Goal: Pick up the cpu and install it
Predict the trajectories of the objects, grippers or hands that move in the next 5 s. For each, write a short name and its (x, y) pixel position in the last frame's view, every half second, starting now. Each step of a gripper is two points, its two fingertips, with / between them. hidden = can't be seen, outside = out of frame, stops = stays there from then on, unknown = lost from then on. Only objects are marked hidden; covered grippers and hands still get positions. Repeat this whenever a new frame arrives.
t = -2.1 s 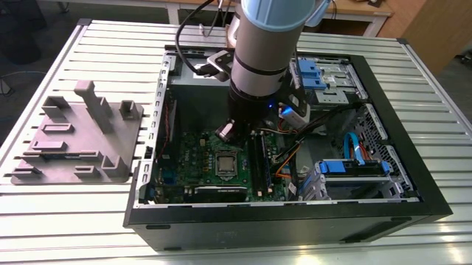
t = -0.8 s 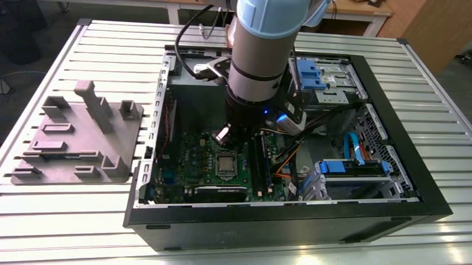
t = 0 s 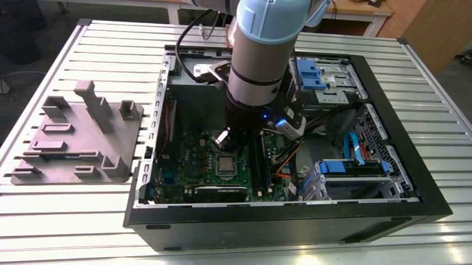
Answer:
gripper: (240, 157)/(240, 157) (240, 160)/(240, 160) (240, 160)/(240, 160) (240, 160)/(240, 160) (240, 161)/(240, 161) (240, 164)/(240, 164) (241, 165)/(241, 165) (243, 167)/(243, 167) stops

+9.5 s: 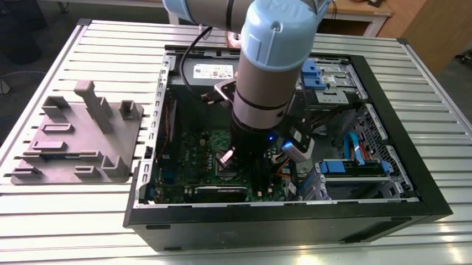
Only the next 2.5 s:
gripper: (247, 175)/(247, 175) (248, 171)/(248, 171) (248, 169)/(248, 170) (246, 168)/(246, 168) (238, 166)/(238, 166) (235, 165)/(235, 165)

